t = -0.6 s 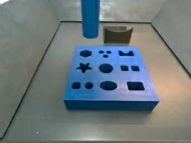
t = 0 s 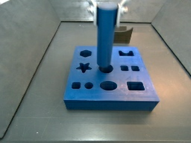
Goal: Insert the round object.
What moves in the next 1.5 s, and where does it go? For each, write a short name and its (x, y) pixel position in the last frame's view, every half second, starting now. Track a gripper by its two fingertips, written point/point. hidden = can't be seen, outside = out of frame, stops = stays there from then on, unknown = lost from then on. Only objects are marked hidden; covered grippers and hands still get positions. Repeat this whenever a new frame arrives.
blue cylinder: (106, 34) (108, 41) (109, 46) (109, 52)
robot gripper: (95, 25)/(118, 27) (98, 33)/(119, 34) (99, 38)/(120, 40) (99, 45)/(119, 46)

